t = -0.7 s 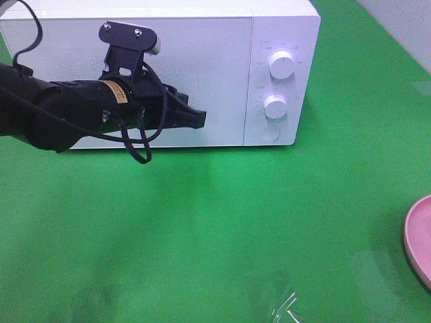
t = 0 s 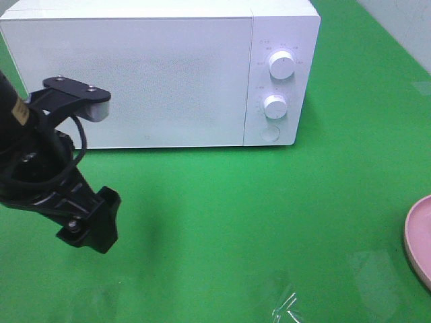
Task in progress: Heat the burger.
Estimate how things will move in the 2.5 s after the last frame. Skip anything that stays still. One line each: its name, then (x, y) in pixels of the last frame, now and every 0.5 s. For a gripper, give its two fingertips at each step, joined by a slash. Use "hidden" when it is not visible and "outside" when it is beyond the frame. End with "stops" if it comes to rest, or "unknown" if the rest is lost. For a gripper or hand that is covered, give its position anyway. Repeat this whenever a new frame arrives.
black robot gripper: (105, 249)/(112, 239) (26, 208)/(34, 196) outside outside outside outside

